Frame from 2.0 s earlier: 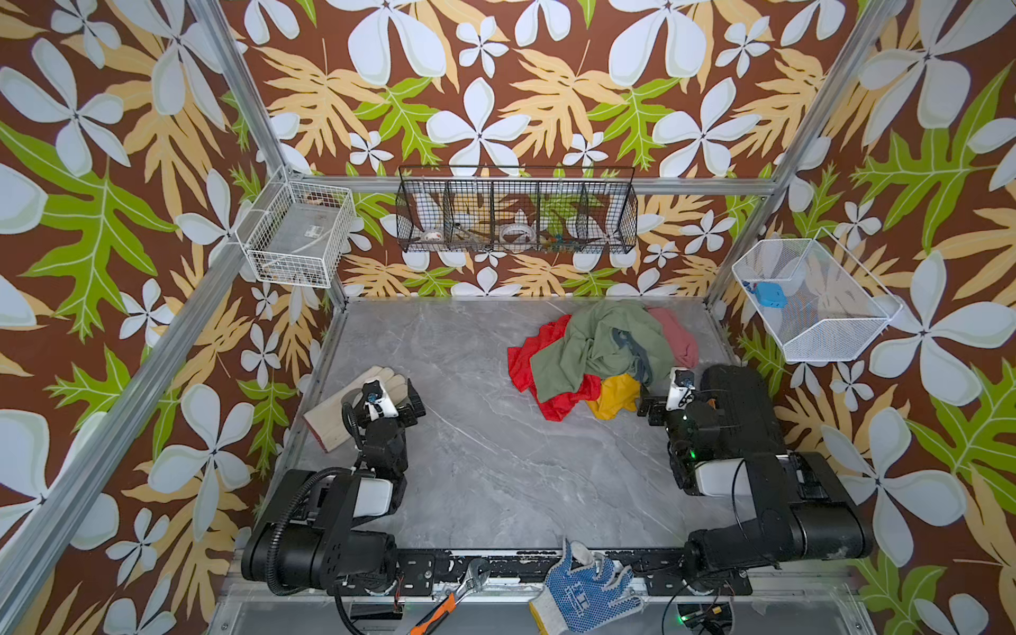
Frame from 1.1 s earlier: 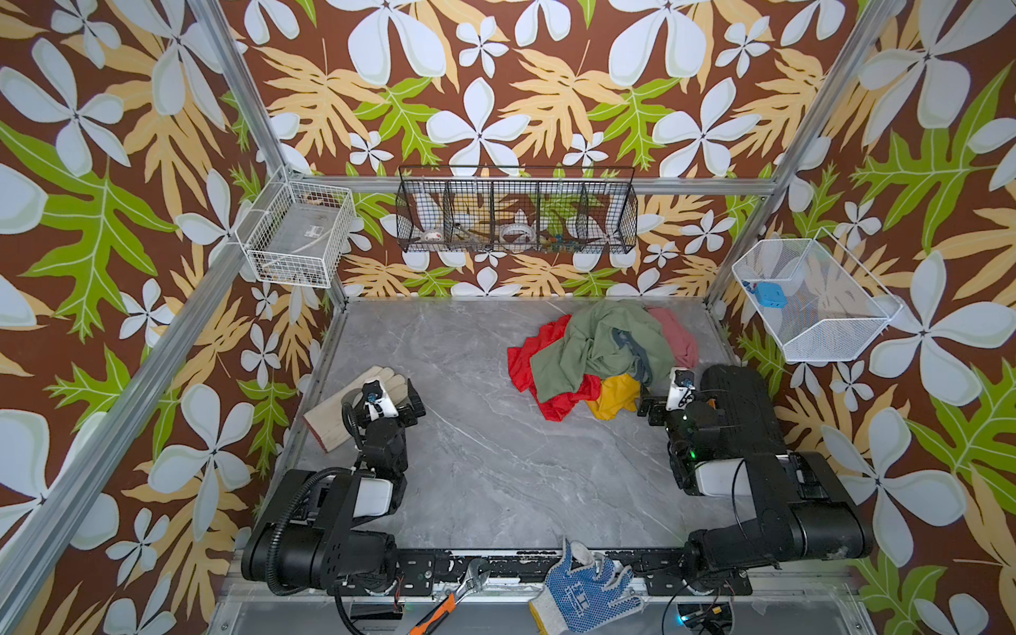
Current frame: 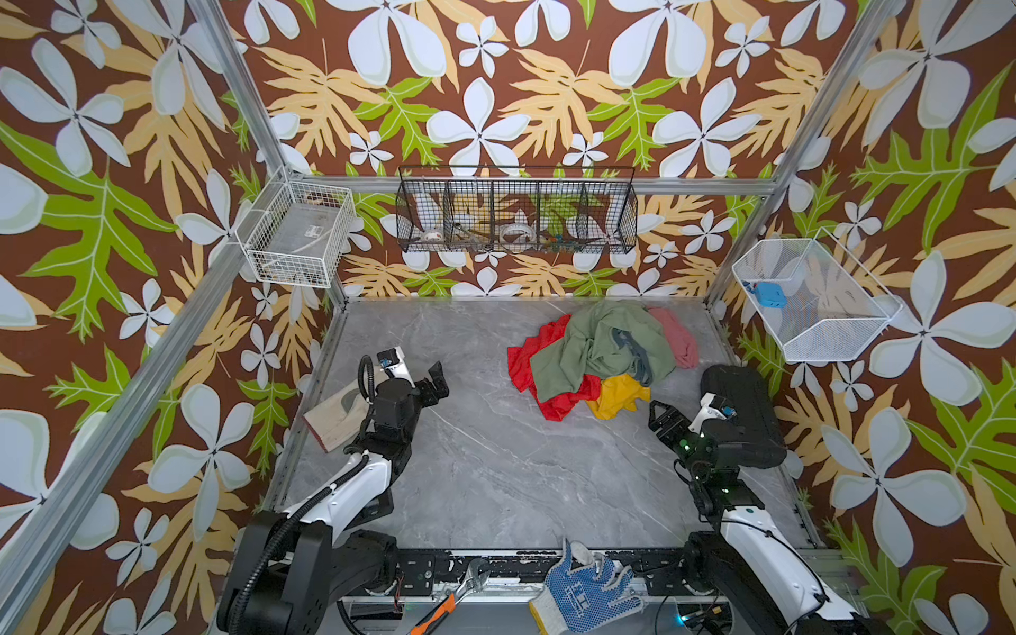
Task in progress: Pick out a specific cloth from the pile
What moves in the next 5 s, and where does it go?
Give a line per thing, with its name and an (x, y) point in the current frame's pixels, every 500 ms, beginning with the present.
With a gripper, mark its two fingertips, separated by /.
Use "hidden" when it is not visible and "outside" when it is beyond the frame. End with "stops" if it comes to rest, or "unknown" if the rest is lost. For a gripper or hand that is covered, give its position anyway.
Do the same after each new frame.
yellow cloth: (614, 386) (614, 386) (614, 386) (614, 386) (616, 385) (622, 384) (627, 389) (625, 397) (623, 397) (622, 387) (620, 365)
robot's left gripper: (402, 374)/(439, 364) (422, 376)/(459, 369) (421, 379)/(458, 371) (430, 373)/(466, 366) (430, 375)/(466, 368) (450, 377)/(486, 373) (490, 369)/(526, 370) (508, 371)/(543, 374) (512, 373)/(547, 375) (515, 372)/(549, 374) (530, 374)/(563, 377)
robot's right gripper: (652, 402)/(672, 420) (614, 398)/(628, 414) (606, 401)/(620, 419) (605, 390)/(615, 406) (613, 393)/(614, 395) (630, 387)/(631, 388) (643, 397)/(643, 398) (632, 402)/(638, 408) (615, 408)/(633, 422) (619, 393)/(621, 395) (620, 365)/(621, 366)

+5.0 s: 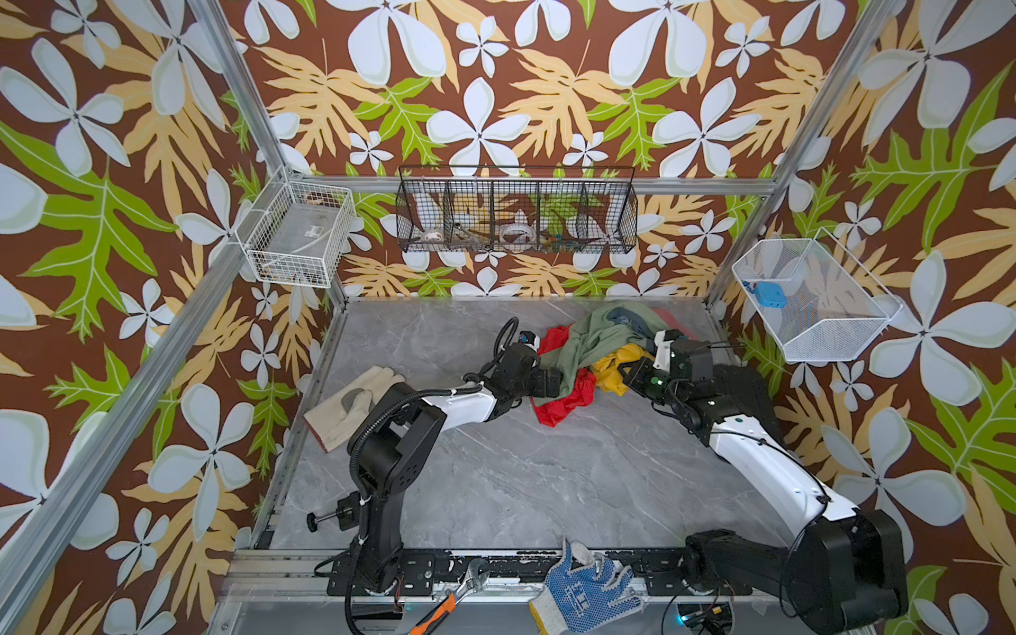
yellow cloth: (619, 365) (625, 359) (629, 356) (624, 345) (634, 334) (635, 311) (602, 314) (562, 329) (529, 339) (530, 343) (495, 349)
olive green printed cloth: (600, 337) (603, 330) (606, 329) (605, 345) (602, 358) stops
robot's left gripper: (529, 373)/(563, 377) (535, 376)/(568, 380) (536, 376)/(570, 379) (536, 377)/(570, 380) (536, 377)/(570, 380) (532, 377)/(567, 379) (523, 368)/(559, 369) (509, 369)/(545, 375) (501, 363)/(539, 370) (512, 346)/(518, 346) (482, 340)/(485, 340)
robot's right gripper: (620, 367)/(621, 368) (625, 354)/(626, 356) (628, 345)/(630, 346) (624, 327)/(626, 327) (633, 317)/(635, 318) (633, 295)/(634, 296) (603, 300)/(604, 300) (560, 314)/(562, 314) (527, 326)/(528, 326) (526, 330)/(527, 330) (512, 332)/(520, 333)

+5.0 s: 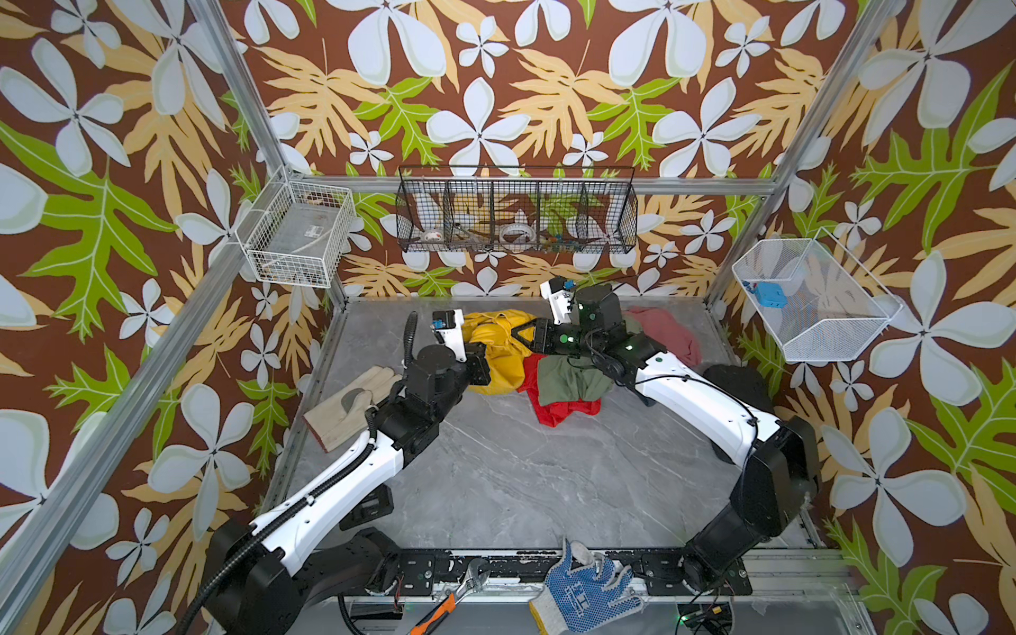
yellow cloth: (495, 349) (460, 355) (455, 367) (450, 380) (457, 392) (460, 398) (460, 398) (460, 395) (456, 391) (451, 388) (442, 386)
robot's left gripper: (482, 340)/(485, 340) (433, 325)/(436, 324) (422, 303)/(425, 303) (430, 333)/(433, 333) (453, 359)/(455, 359) (466, 381)/(469, 380) (464, 403)/(482, 398) (458, 387)/(493, 388) (473, 387)/(506, 396) (474, 389)/(479, 391) (455, 367)/(461, 367)
robot's right gripper: (512, 332)/(520, 333) (496, 334)/(526, 336) (515, 335)/(548, 336) (521, 338)/(554, 338) (521, 338)/(554, 339) (522, 340)/(555, 342) (525, 341)/(558, 342) (527, 344)/(561, 343) (531, 346)/(566, 345) (533, 346)/(569, 344) (540, 347)/(577, 344)

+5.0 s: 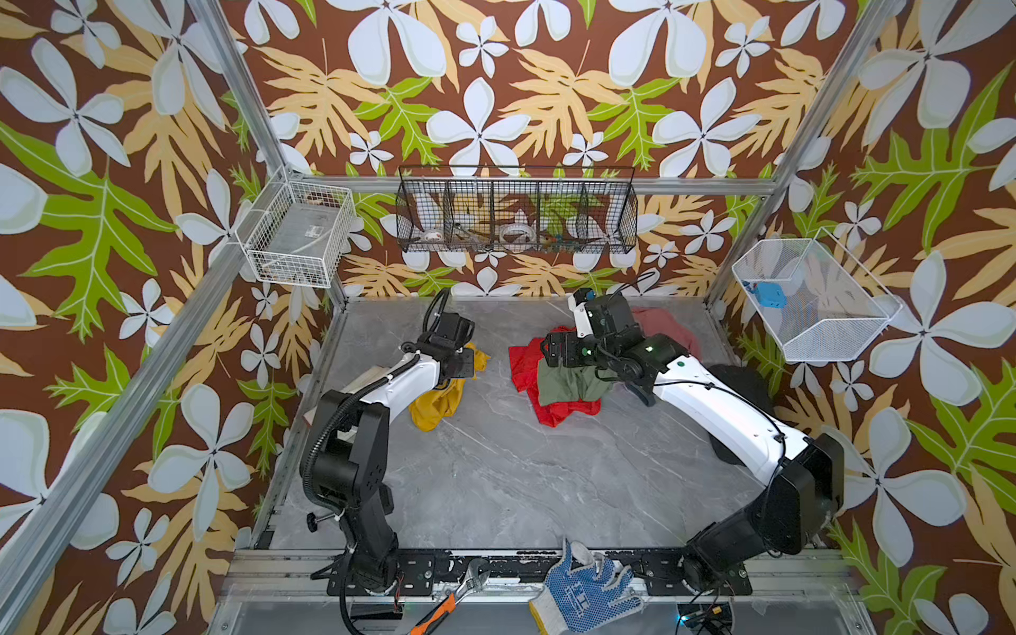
yellow cloth: (441, 386) (447, 356) (446, 351) (442, 356) (436, 355) stops
robot's left gripper: (455, 364)/(461, 364) (450, 322)/(456, 321) (444, 338)/(450, 337) (440, 352)/(447, 351) (429, 352)/(452, 347) (425, 355)/(460, 349) (415, 359)/(453, 351) (383, 381)/(422, 365) (352, 407)/(391, 384) (356, 413)/(397, 396) (370, 390)/(411, 380)
robot's right gripper: (540, 346)/(578, 344) (548, 345)/(586, 343) (557, 348)/(596, 346) (566, 356)/(606, 354) (574, 362)/(614, 360) (609, 365)/(652, 360) (635, 376)/(678, 374) (659, 403)/(702, 409) (649, 388)/(690, 392) (644, 386)/(685, 387) (643, 386)/(684, 387)

